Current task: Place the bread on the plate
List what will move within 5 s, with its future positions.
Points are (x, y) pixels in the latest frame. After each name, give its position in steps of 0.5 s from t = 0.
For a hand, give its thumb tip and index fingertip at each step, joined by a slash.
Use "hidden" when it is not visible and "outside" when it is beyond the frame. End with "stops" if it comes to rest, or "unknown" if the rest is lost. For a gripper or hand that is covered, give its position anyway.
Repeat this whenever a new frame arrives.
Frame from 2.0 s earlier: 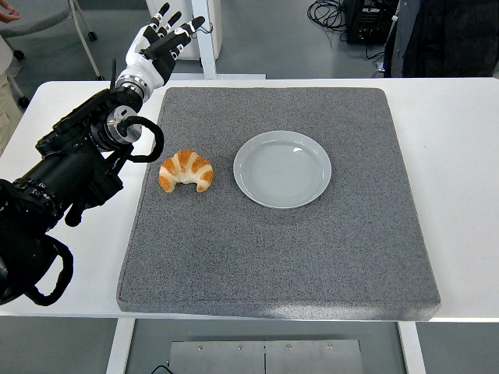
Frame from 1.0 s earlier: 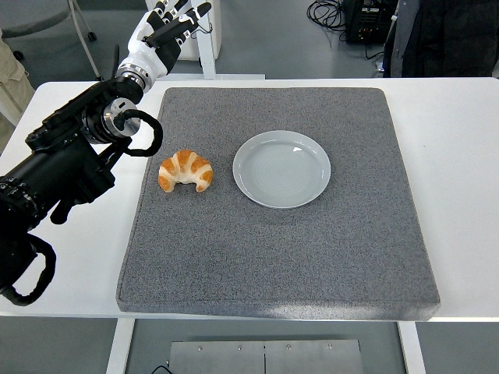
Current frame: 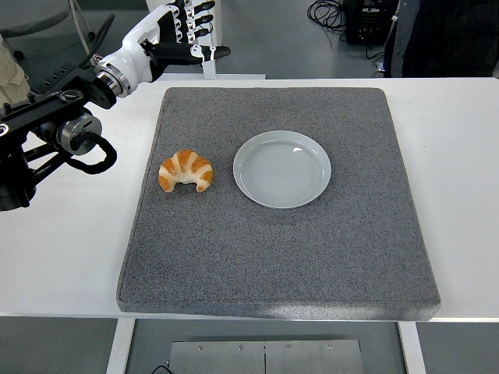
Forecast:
croissant: (186, 170) (186, 170) (186, 170) (186, 170) (186, 170) (186, 170) (186, 170) (186, 170) (186, 169) (188, 166) (193, 138)
white and black robot hand: (229, 51)/(199, 0) (215, 86)/(206, 8) (186, 121)/(191, 43) (176, 150)/(202, 76) (170, 177)/(201, 110) (169, 187)/(198, 121) (188, 188)/(215, 125) (194, 187)/(217, 125) (195, 186)/(216, 125) (198, 182)/(214, 142) (201, 154)/(217, 128)

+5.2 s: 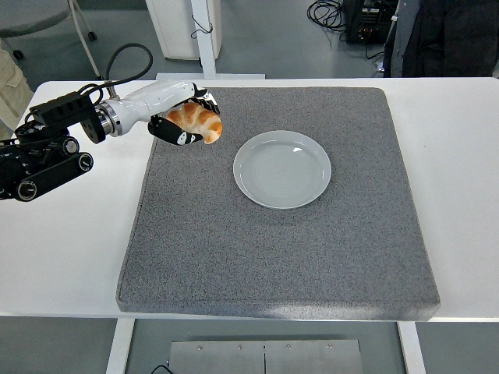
croissant: (194, 122) (195, 94) (221, 86) (263, 84) (298, 98) (310, 117) (290, 138) (275, 154) (267, 160) stops
white and black robot hand: (202, 138)/(219, 111) (202, 110)/(220, 83) (228, 101)/(246, 75) (268, 101)/(290, 76) (301, 115)/(326, 92) (311, 133)/(337, 112) (292, 153)/(315, 133) (277, 167)/(299, 149) (270, 173)/(291, 155) (269, 175)/(295, 146) (272, 170)/(312, 121)

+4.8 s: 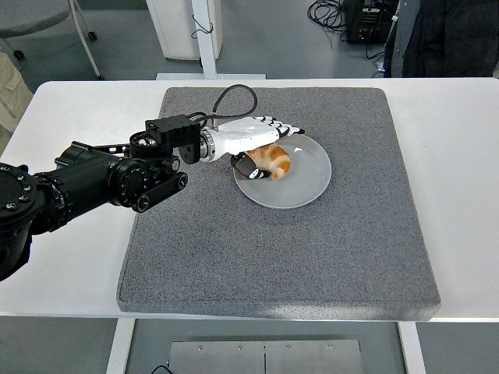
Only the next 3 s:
white and black robot hand: (270, 175)/(304, 132) (278, 158)/(322, 99) (297, 108)/(328, 36) (279, 57)/(272, 0) (236, 34)/(206, 0) (212, 39)/(175, 4) (218, 44)/(183, 22)

